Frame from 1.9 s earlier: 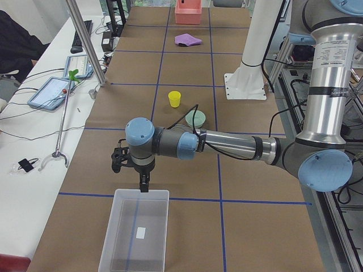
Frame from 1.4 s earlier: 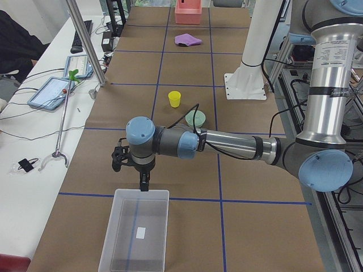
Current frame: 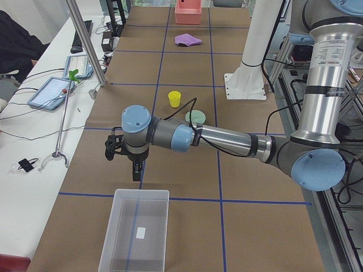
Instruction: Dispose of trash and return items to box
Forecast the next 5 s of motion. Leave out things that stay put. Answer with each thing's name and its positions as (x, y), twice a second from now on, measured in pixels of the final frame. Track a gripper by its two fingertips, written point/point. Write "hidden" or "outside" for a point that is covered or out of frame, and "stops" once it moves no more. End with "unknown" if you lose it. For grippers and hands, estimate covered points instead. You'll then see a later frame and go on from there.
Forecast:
pale green bowl: (196, 119) hidden hidden (196, 119) (195, 119) (195, 119) (196, 117) (196, 114) (186, 120) (157, 139) (139, 169)
robot's left gripper: (138, 178)/(140, 158) (137, 158)/(137, 140) (160, 127)/(157, 112) (182, 121)/(177, 109) (195, 124)/(190, 112) (199, 129)/(195, 118) (200, 130)/(197, 123) (200, 125)/(200, 124) (194, 117)/(194, 117) (167, 138)/(166, 138) (156, 189)/(155, 188)

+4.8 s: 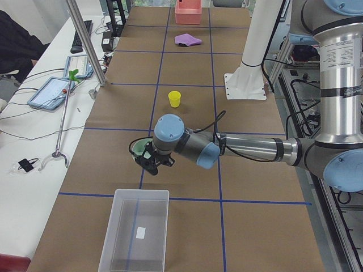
pale green bowl: (142, 150) (136, 189) (130, 226) (130, 230) (130, 234) (133, 238) (136, 243) (139, 248) stops
robot's left gripper: (158, 161)/(157, 161) (151, 213)/(151, 213) (140, 237)/(140, 236) (140, 250)/(140, 249) (141, 251)/(141, 250) (144, 254)/(139, 244) (136, 240)/(127, 218) (133, 180)/(128, 161) (147, 128)/(145, 113) (165, 102)/(162, 90) (171, 101)/(167, 90)
robot's right gripper: (181, 3)/outside (181, 2)/outside (180, 2)/outside (180, 3)/outside (180, 3)/outside (180, 3)/outside (180, 3)/outside (180, 4)/outside (181, 4)/(182, 0) (181, 7)/(182, 3) (184, 21)/(185, 16)

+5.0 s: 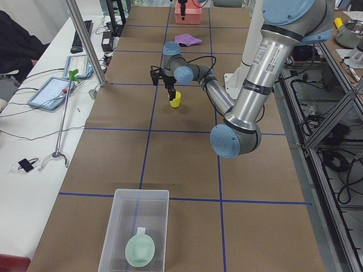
yellow cup: (175, 99) (175, 99) (175, 99) (175, 99) (175, 99) (175, 99) (174, 99) (174, 99) (174, 98) (172, 95) (157, 96)
purple cloth: (187, 40) (187, 40) (187, 40) (187, 40) (186, 39) (183, 33) (179, 24) (178, 16) (181, 9) (187, 3) (187, 6)
robot's left gripper: (171, 101)/(167, 90) (171, 101)/(167, 90) (171, 102)/(167, 90) (171, 102)/(167, 91) (171, 103)/(167, 92) (173, 105)/(169, 94) (178, 104)/(174, 94) (178, 105)/(174, 96) (175, 103)/(174, 100) (175, 99)/(174, 98) (164, 93)/(164, 93)
robot's right gripper: (184, 21)/(185, 17) (185, 32)/(184, 28) (185, 38)/(185, 33) (186, 40)/(185, 37) (184, 36)/(184, 36) (181, 27)/(181, 27) (178, 17)/(178, 17) (177, 8)/(177, 8) (180, 1)/(180, 1) outside outside

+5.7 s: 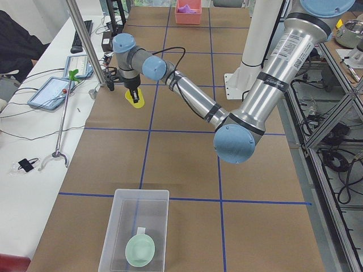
yellow cup: (135, 98) (122, 121) hidden hidden hidden hidden hidden (144, 215) (146, 218) stops
robot's left gripper: (137, 103)/(137, 102) (120, 122)/(120, 121) (119, 171)/(119, 171) (130, 209)/(130, 208) (136, 222)/(136, 221) (142, 212)/(142, 212) (144, 219)/(144, 219) (145, 221)/(145, 220) (145, 224)/(142, 208) (137, 208)/(138, 187) (133, 178)/(137, 158)
robot's right gripper: outside outside (181, 0)/outside (181, 3)/outside stops

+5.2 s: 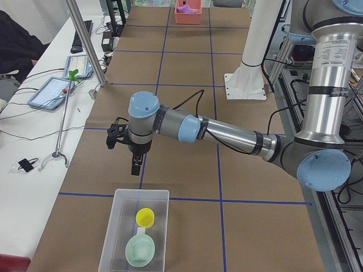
robot's left gripper: (135, 174)/(139, 155) (147, 184)/(150, 164) (156, 193)/(158, 173) (157, 194)/(159, 173) (157, 194)/(159, 173) (156, 192)/(158, 172) (152, 192)/(155, 172) (153, 198)/(156, 177) stops

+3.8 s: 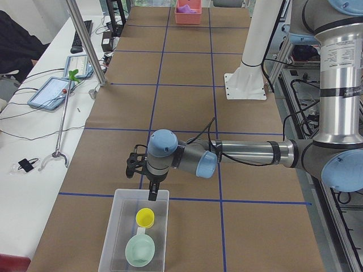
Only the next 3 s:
robot's right gripper: (190, 1)/outside (191, 6)/(192, 2) (187, 6)/(188, 2) (183, 2)/outside outside outside outside

